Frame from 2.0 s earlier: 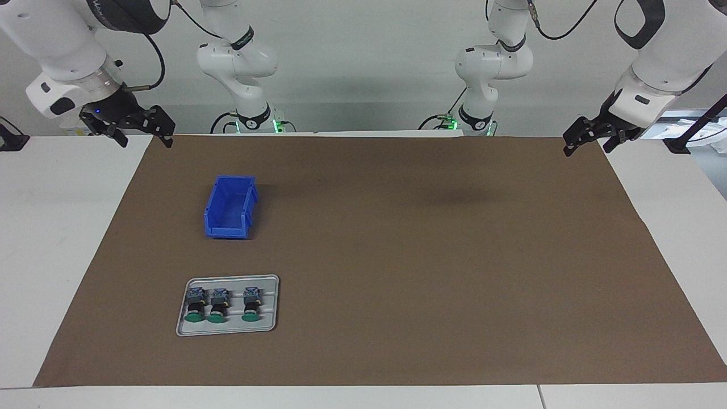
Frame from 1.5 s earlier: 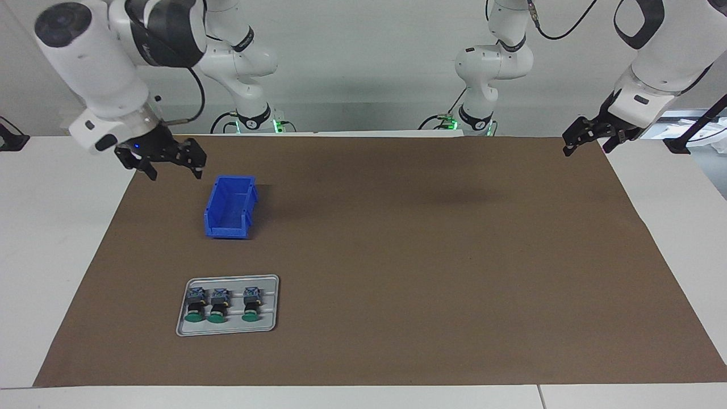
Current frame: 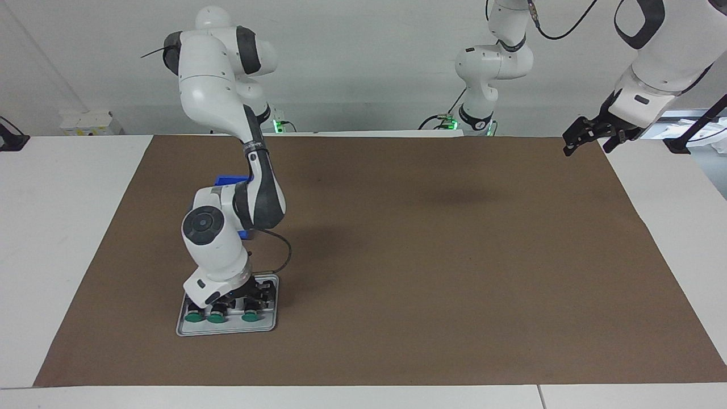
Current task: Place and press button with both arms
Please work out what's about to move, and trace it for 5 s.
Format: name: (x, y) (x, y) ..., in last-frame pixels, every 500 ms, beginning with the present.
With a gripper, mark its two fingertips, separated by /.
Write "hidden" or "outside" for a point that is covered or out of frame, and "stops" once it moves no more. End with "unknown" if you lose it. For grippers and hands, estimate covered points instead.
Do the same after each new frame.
green push button: (251, 303) (252, 303) (281, 287) (310, 272) (340, 256) (359, 245) (372, 240) stops
robot's left gripper: (570, 152)/(607, 148) (570, 152)/(607, 148) (570, 152)/(607, 148) (570, 152)/(607, 148) (570, 152)/(607, 148) (570, 152)/(607, 148) (570, 152)/(607, 148) (570, 152)/(608, 148) (570, 152)/(607, 147) (563, 156)/(597, 146) (515, 173)/(542, 155)
robot's right gripper: (235, 305)/(265, 304) (239, 302)/(264, 301) (244, 298)/(259, 297) (278, 273)/(293, 275) (341, 244)/(354, 250) (360, 238)/(365, 250) (381, 235)/(382, 246) (382, 235)/(383, 246) (382, 222)/(385, 248) (307, 199)/(312, 229) (222, 168)/(239, 195)

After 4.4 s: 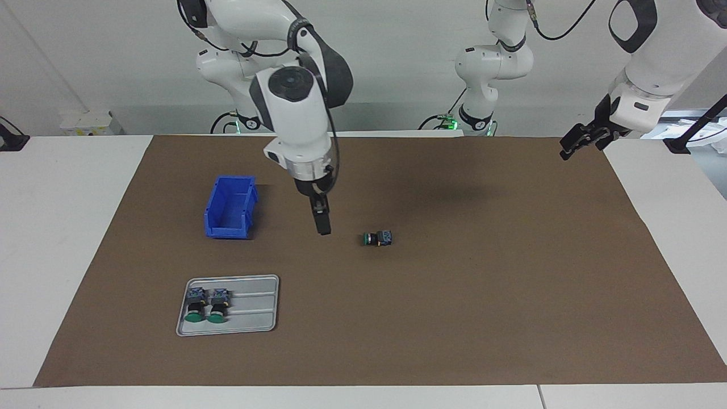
robot's left gripper: (567, 155)/(601, 146) (522, 169)/(551, 152) (473, 197)/(491, 173) (432, 218)/(441, 190) (397, 233)/(400, 204) (382, 244)/(382, 217) (382, 251)/(379, 223) (377, 252)/(374, 228) (375, 254)/(372, 230) (373, 248)/(372, 236) (371, 246)/(370, 237)
robot's right gripper: (322, 203)/(326, 233) (233, 173)/(248, 201) (159, 145)/(192, 159) (130, 142)/(169, 144) stops

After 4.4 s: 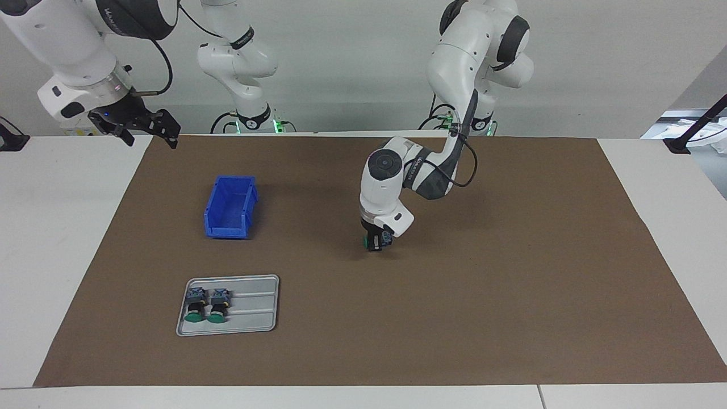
green push button: (377, 240) (378, 240) (383, 239) (397, 236) (403, 231) (405, 229) (412, 226) (411, 226) (415, 221) (411, 218) (408, 218)
robot's left gripper: (374, 249)/(372, 236) (371, 246)/(370, 236) (377, 248)/(377, 238) (395, 241)/(394, 230) (399, 237)/(399, 226) (400, 236)/(399, 226) (408, 230)/(408, 220) (404, 229)/(403, 219) (412, 224)/(411, 214) (410, 221)/(408, 212) (406, 220)/(404, 211)

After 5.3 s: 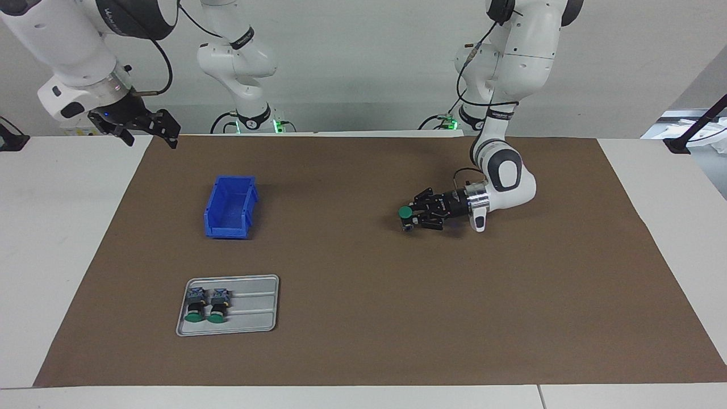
robot's left gripper: (406, 220)/(404, 212) (402, 221)/(400, 213) (402, 221)/(400, 213) (404, 223)/(401, 211) (407, 226)/(403, 211) (411, 229)/(405, 210) (416, 229)/(408, 205) (424, 219)/(420, 195) (444, 216)/(443, 193) (453, 214)/(460, 193) (448, 210)/(469, 194)

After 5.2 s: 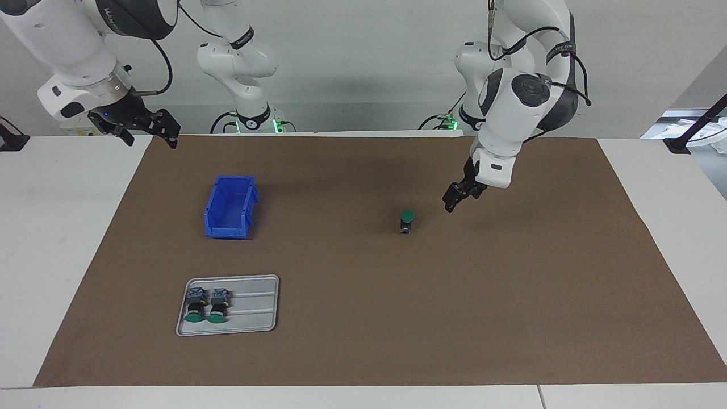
robot's left gripper: (450, 210)/(475, 197) (436, 210)/(461, 202) (418, 208)/(422, 207) (416, 212)/(417, 212) (412, 215)/(413, 215) (411, 216)/(411, 216) (408, 216)/(409, 216) (409, 214)/(409, 214) (410, 213)/(412, 213) (430, 212)/(453, 206) (488, 195)/(520, 190)
robot's right gripper: (133, 142)/(173, 145) (133, 142)/(173, 145) (133, 142)/(173, 145) (133, 142)/(173, 145) (133, 142)/(173, 145) (133, 142)/(173, 145) (133, 142)/(173, 145) (134, 142)/(174, 145) (135, 143)/(175, 145) (184, 146)/(224, 145) (291, 166)/(328, 169)

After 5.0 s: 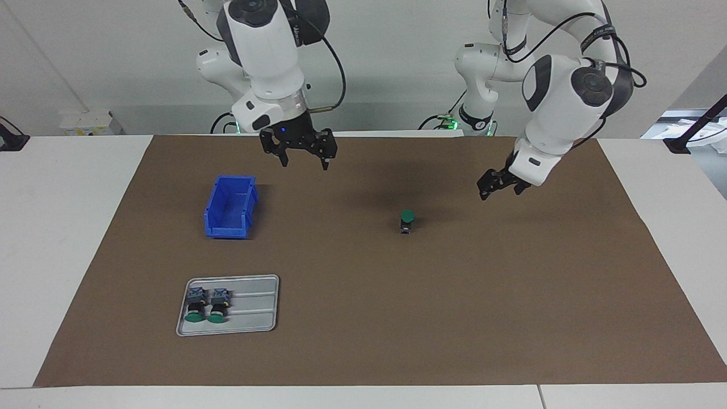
green push button: (407, 222) (407, 222) (407, 222) (407, 222) (406, 222) (373, 219) (303, 207) (231, 196) (223, 202) (228, 211) (227, 212)
robot's left gripper: (485, 196)/(517, 191) (537, 176)/(573, 170) (561, 160)/(598, 155) (555, 160)/(593, 155) (564, 159)/(601, 154) (565, 157)/(602, 152) (568, 155)/(605, 150) (563, 155)/(601, 151) (557, 155)/(596, 151) stops
robot's right gripper: (288, 164)/(325, 168) (379, 193)/(414, 199) (399, 215)/(431, 219) (397, 216)/(427, 219) (399, 219)/(418, 220) (386, 221)/(398, 222) (279, 195)/(292, 194) (226, 194)/(239, 193) (218, 201)/(230, 199) (223, 208)/(235, 207) (220, 209)/(239, 207)

